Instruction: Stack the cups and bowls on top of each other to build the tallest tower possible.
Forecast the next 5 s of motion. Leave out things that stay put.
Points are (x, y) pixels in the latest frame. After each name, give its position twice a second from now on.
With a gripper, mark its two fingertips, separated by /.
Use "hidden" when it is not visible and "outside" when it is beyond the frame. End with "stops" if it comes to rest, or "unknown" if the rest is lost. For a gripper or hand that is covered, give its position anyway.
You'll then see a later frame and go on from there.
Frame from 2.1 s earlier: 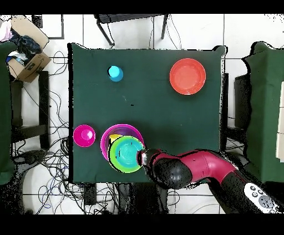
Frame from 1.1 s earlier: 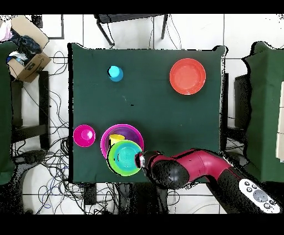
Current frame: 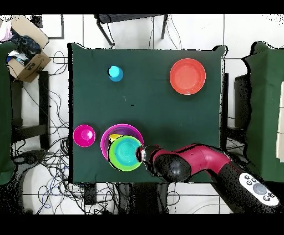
green bowl: (125, 153) (126, 153) (126, 154) (127, 154) (127, 156) (133, 162) (138, 165) (138, 166) (134, 168) (127, 169) (124, 167)
teal bowl: (127, 152) (128, 153) (128, 153) (129, 153) (129, 155) (135, 161) (139, 164) (139, 165) (136, 166) (128, 168) (125, 166)
gripper: (141, 146)/(141, 146) (141, 147)/(141, 147) (141, 149)/(141, 149) (141, 150)/(141, 150) (142, 152)/(142, 152) (148, 157)/(148, 157) (154, 163)/(154, 163) (154, 163)/(154, 163) (150, 164)/(150, 164) (140, 161)/(140, 161) (138, 160)/(138, 160)

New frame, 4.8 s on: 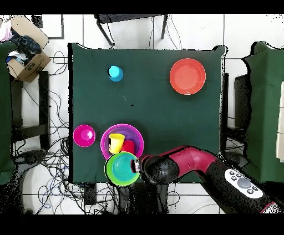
green bowl: (122, 168) (127, 165) (129, 153) (129, 150) (129, 151) (128, 151) (126, 152) (122, 153) (122, 154) (125, 153) (127, 151)
teal bowl: (123, 167) (129, 164) (131, 152) (131, 149) (130, 150) (130, 150) (128, 151) (124, 152) (124, 153) (127, 152) (129, 150)
gripper: (137, 161)/(137, 161) (142, 158)/(142, 158) (145, 152)/(145, 152) (146, 150)/(146, 150) (145, 150)/(145, 150) (144, 151)/(144, 151) (142, 151)/(142, 151) (138, 152)/(138, 152) (138, 152)/(138, 152) (140, 151)/(140, 151) (144, 149)/(144, 149)

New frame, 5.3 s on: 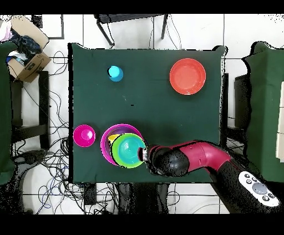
green bowl: (129, 150) (128, 151) (128, 152) (128, 153) (129, 155) (132, 162) stops
teal bowl: (130, 149) (130, 150) (130, 151) (130, 152) (130, 155) (133, 161) stops
gripper: (145, 149)/(145, 149) (145, 149)/(145, 149) (145, 149)/(145, 149) (144, 150)/(144, 150) (144, 151)/(144, 151) (139, 152)/(147, 152) (141, 152)/(150, 151) (144, 151)/(152, 151) (147, 153)/(156, 153) (148, 155)/(157, 155) (148, 155)/(158, 155)

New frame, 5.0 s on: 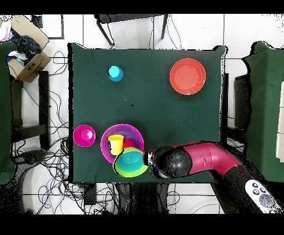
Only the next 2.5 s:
gripper: (148, 155)/(158, 155) (155, 143)/(165, 142) (162, 121)/(171, 116) (171, 98)/(178, 90) (186, 85)/(190, 76) (190, 76)/(195, 67)

